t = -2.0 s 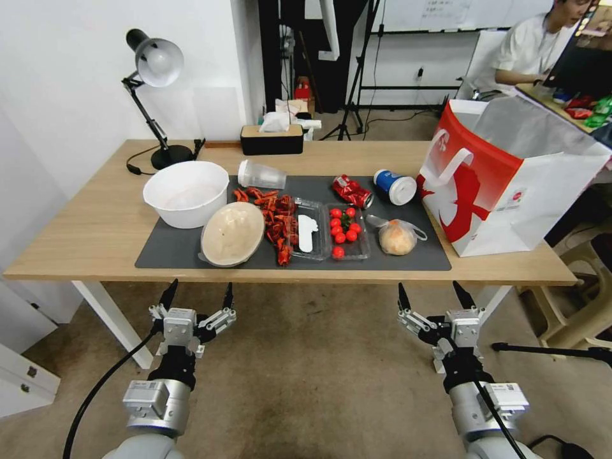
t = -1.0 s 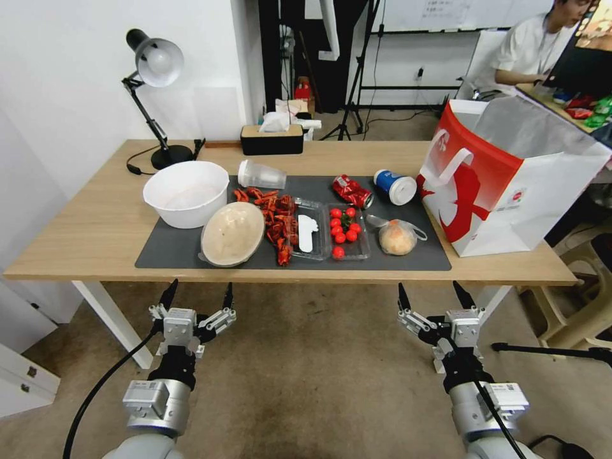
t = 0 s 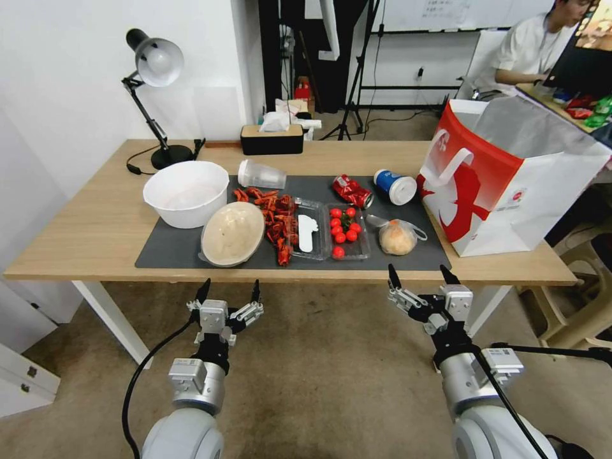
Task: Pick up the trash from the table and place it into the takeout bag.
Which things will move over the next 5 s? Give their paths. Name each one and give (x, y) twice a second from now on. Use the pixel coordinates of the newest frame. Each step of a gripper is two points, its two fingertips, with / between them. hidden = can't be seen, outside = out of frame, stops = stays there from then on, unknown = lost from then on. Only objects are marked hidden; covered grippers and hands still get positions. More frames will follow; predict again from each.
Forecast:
bun in clear plastic bag: (397, 236) (397, 236) (397, 236) (397, 236) (397, 236) (400, 234) (415, 213) (450, 158) (511, 112) hidden hidden
robot's left gripper: (211, 280)/(257, 281) (219, 282)/(264, 284) (213, 285)/(258, 287) (215, 288)/(260, 291) (213, 289)/(257, 292) (210, 288)/(254, 291) (208, 289)/(254, 291) (198, 288)/(245, 289) (198, 288)/(245, 289) (191, 293)/(238, 292) (186, 295)/(234, 293)
robot's right gripper: (439, 263)/(390, 262) (435, 237)/(390, 236) (427, 224)/(386, 223) (421, 231)/(383, 228) (416, 238)/(381, 232) (404, 239)/(388, 236) (415, 212)/(411, 212) (457, 132)/(452, 133) (525, 105)/(519, 104) (530, 122)/(496, 117) (534, 126)/(483, 120)

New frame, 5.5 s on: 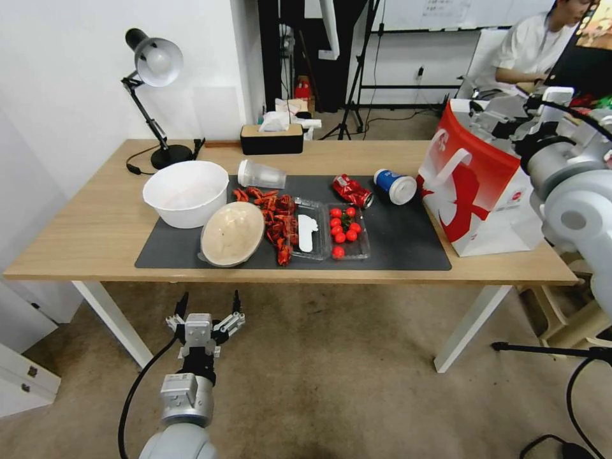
robot's left gripper: (189, 294)/(237, 292) (185, 295)/(232, 293) (185, 296)/(232, 295) (187, 299)/(234, 298) (189, 301)/(236, 301) (189, 301)/(236, 302) (193, 301)/(240, 302) (196, 298)/(241, 299) (193, 304)/(238, 304) stops
robot's right gripper: (524, 99)/(470, 97) (455, 171)/(408, 176) (460, 237)/(410, 240) (448, 276)/(399, 279) (448, 281)/(399, 284) (447, 282)/(399, 285) (423, 249)/(381, 254) (407, 219)/(369, 227) (410, 200)/(371, 205) (417, 190)/(378, 192) (415, 177)/(376, 180)

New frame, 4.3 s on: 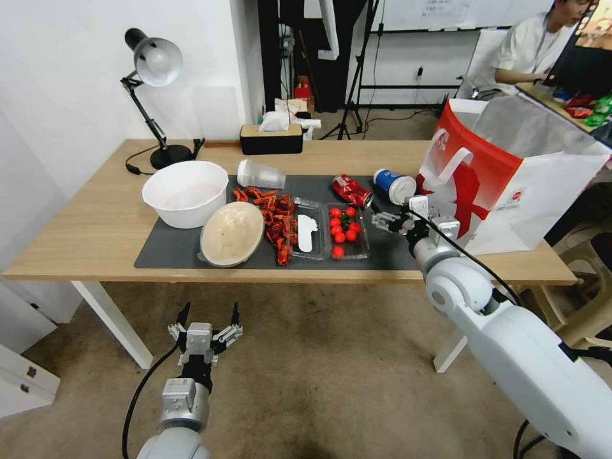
robot's right gripper: (414, 195)/(375, 198) (417, 181)/(379, 184) (412, 175)/(374, 179) (409, 178)/(373, 179) (412, 169)/(376, 170) (410, 163)/(375, 167) (412, 171)/(378, 174) (412, 175)/(378, 178) (412, 179)/(379, 182) (412, 180)/(378, 183) (404, 182)/(380, 185)

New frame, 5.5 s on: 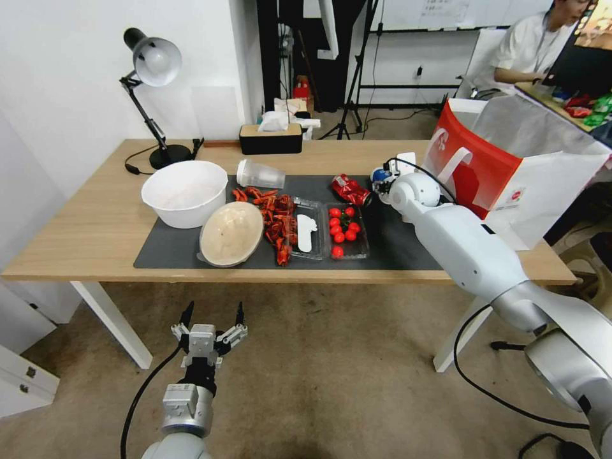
blue paper cup with white lid: (390, 184) (389, 162) (386, 159) (439, 112) (508, 84) (498, 137) hidden hidden hidden hidden hidden
robot's right gripper: (400, 181)/(377, 183) (404, 156)/(379, 159) (401, 154)/(374, 161) (460, 100)/(425, 106) (567, 72)/(523, 74) (564, 100)/(504, 101) (553, 102)/(493, 104) (509, 100)/(452, 104) (487, 187)/(435, 187) (489, 249)/(438, 243) (458, 280)/(414, 275)

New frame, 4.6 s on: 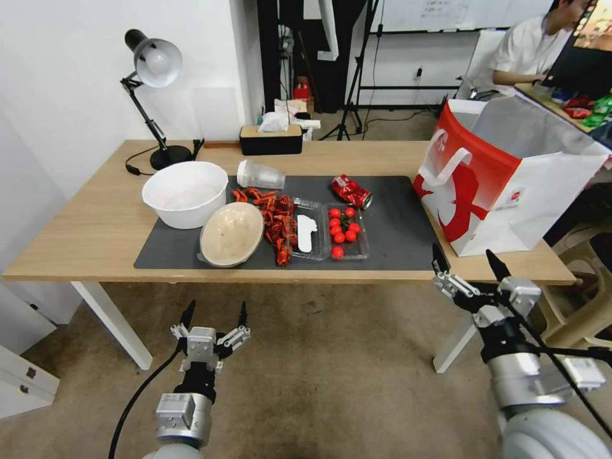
robot's left gripper: (196, 302)/(244, 303) (201, 303)/(248, 305) (203, 305)/(250, 307) (203, 306)/(249, 309) (202, 306)/(249, 309) (203, 306)/(250, 308) (201, 304)/(248, 306) (199, 302)/(245, 304) (194, 301)/(240, 302) (186, 296)/(233, 296) (191, 294)/(237, 296)
robot's right gripper: (484, 254)/(433, 248) (455, 284)/(411, 278) (450, 286)/(406, 280) (446, 287)/(402, 282) (445, 287)/(400, 282) (437, 277)/(394, 271) (414, 231)/(373, 232) (408, 202)/(369, 204) (389, 175)/(353, 180) (364, 167)/(331, 172) (362, 178)/(330, 184)

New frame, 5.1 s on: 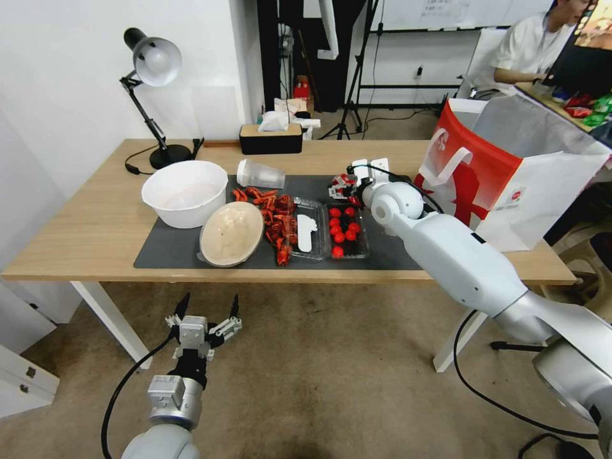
crushed red soda can: (352, 191) (351, 191) (351, 190) (351, 189) (352, 188) (350, 184) (353, 165) (410, 129) (479, 90) (521, 66) hidden
robot's left gripper: (191, 294)/(237, 295) (190, 295)/(237, 296) (190, 297)/(237, 298) (194, 298)/(241, 299) (193, 295)/(239, 297) (194, 294)/(240, 295) (192, 293)/(239, 295) (195, 294)/(241, 296) (204, 296)/(250, 299) stops
robot's right gripper: (364, 179)/(332, 185) (372, 185)/(340, 190) (375, 188)/(343, 194) (376, 192)/(346, 196) (371, 191)/(349, 194) (368, 185)/(346, 189) (375, 165)/(351, 169) (405, 149)/(378, 153) (507, 76)/(467, 78) (568, 100)/(524, 95) (566, 110)/(505, 104)

